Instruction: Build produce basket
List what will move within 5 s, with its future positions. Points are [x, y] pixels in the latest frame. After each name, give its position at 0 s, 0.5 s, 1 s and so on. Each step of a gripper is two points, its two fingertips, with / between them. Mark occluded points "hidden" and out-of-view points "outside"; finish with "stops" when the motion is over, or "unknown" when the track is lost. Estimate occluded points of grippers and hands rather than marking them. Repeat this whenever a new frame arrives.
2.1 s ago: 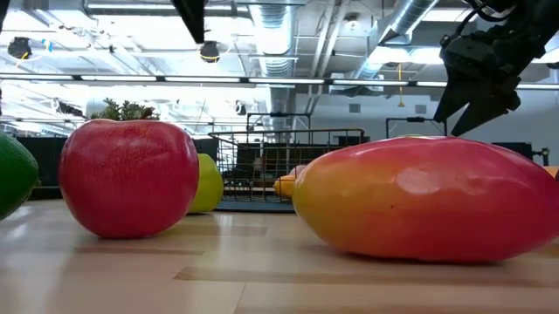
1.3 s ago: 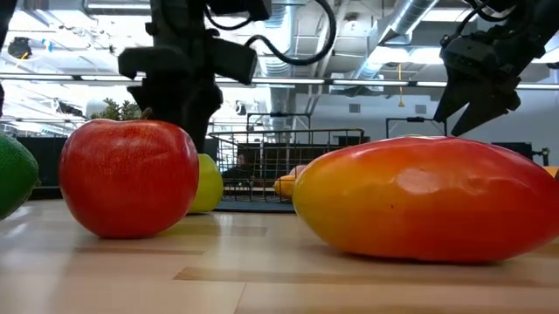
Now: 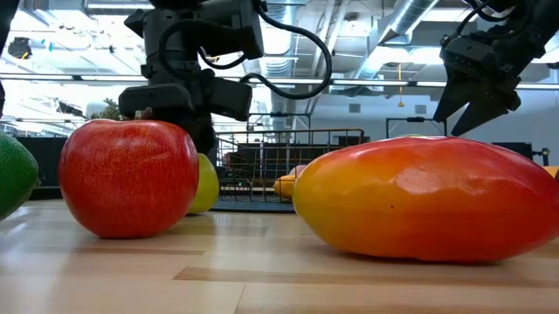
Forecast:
yellow-green pear: [185, 182] [209, 130] [284, 44] [276, 93] [270, 153] [266, 166] [264, 165] [265, 168] [266, 170] [264, 173] [265, 177]
wire basket: [287, 166] [287, 166] [287, 166] [287, 166] [288, 166] [291, 166] [301, 167] stops
robot's left gripper: [192, 200]/[179, 203] [219, 149]/[214, 144] [284, 57]/[297, 51] [274, 102]/[291, 101] [264, 164]/[283, 168] [255, 174]/[278, 176] [261, 170]/[277, 175] [264, 172]/[270, 176] [261, 179]/[266, 184] [263, 179]/[269, 184] [260, 175]/[266, 184]

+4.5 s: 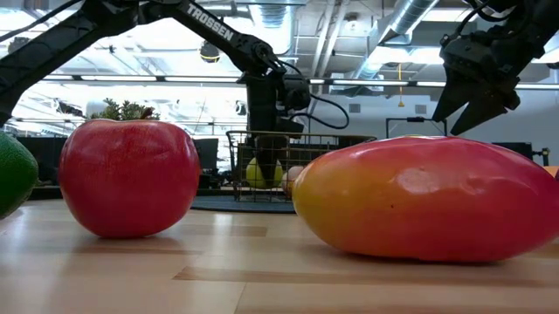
red apple: [129, 178] [129, 178] [129, 178] [129, 178] [129, 178] [129, 178] [129, 178] [133, 178] [140, 179] [137, 177] [151, 165]
robot's left gripper: [263, 179]/[269, 184] [260, 175]/[266, 184] [255, 136]/[260, 141] [216, 48]/[213, 13] [174, 43]/outside [195, 57]/[163, 4] [189, 71]/[148, 20] [156, 128]/[100, 119] [166, 174]/[110, 189] [162, 202]/[113, 216] [170, 195]/[138, 205]

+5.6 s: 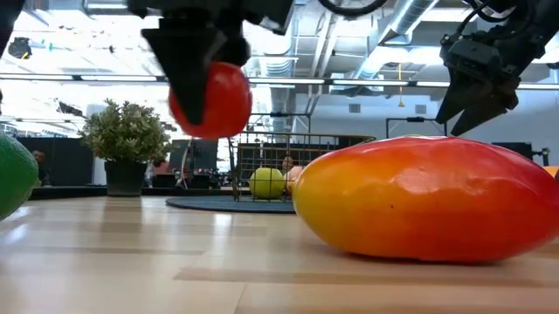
red apple: [211, 100] [269, 44] [279, 99] [271, 127] [270, 145] [271, 160] [264, 174] [263, 179] stops
robot's left gripper: [218, 119]/[198, 123] [266, 57]/[279, 60] [271, 106]/[288, 112] [259, 140]/[279, 143] [259, 164]/[277, 169] [259, 169]/[279, 174] [258, 163]/[279, 169] [259, 108]/[279, 109] [226, 49]/[234, 15] [43, 48]/outside outside

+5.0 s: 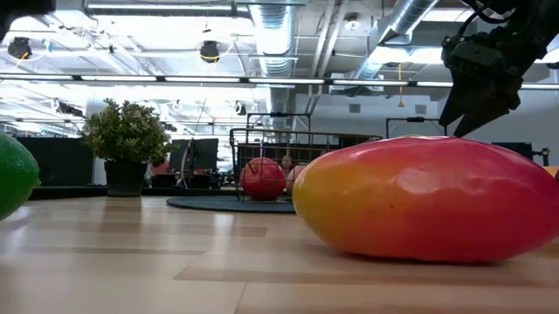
green avocado: [2, 176] [7, 177] [12, 178] [89, 148] [235, 83] [312, 63] [325, 93] [328, 114] [328, 133] [335, 150] hidden
robot's left gripper: outside outside outside [26, 192]/[4, 214] [241, 74]/[254, 82] [317, 74]/[337, 73] [321, 109]/[343, 105] [317, 126]/[339, 123] [321, 141]/[343, 138] [325, 153]/[353, 149] [333, 136]/[364, 133]

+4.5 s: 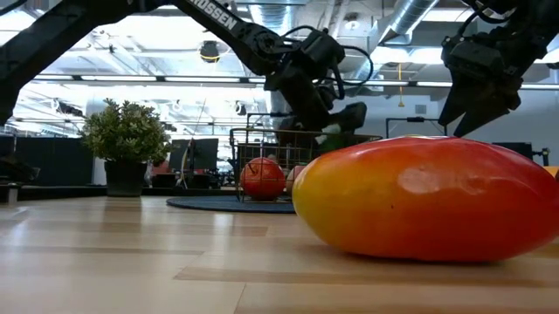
dark red fruit: hidden hidden hidden hidden hidden hidden hidden hidden [335, 92] [307, 60] [280, 100]
robot's left gripper: [325, 153]/[353, 149] [333, 136]/[364, 133] [337, 110]/[364, 110] [342, 90]/[371, 89] [338, 148]/[363, 151] [336, 173]/[362, 184] [335, 211]/[361, 226] [339, 207]/[363, 216] [332, 139]/[350, 145] [304, 67]/[322, 70] [275, 105]/[287, 116]

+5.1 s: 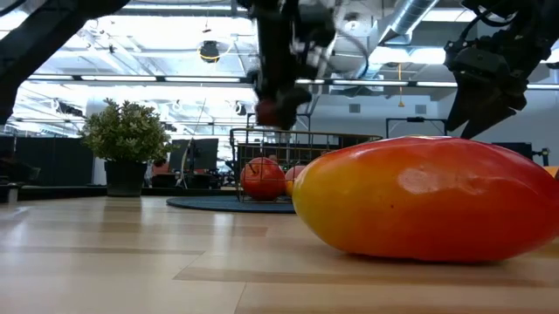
dark red fruit: [275, 113] [266, 127] [257, 141] [255, 148] [254, 154] stops
robot's left gripper: [273, 119]/[284, 130] [258, 150]/[266, 158] [257, 151]/[262, 160] [254, 148]/[259, 161] [273, 118]/[279, 129] [306, 101]/[310, 96] [387, 89]/[382, 93] [417, 148]/[392, 171] [424, 160]/[396, 182] [410, 195]/[385, 216] [388, 196]/[382, 209]
robot's right gripper: [449, 125]/[464, 136] [450, 126]/[464, 136] [450, 126]/[464, 136] [450, 126]/[464, 136] [450, 126]/[464, 136] [449, 105]/[468, 113] [496, 45]/[504, 75] [502, 43]/[508, 75] stops

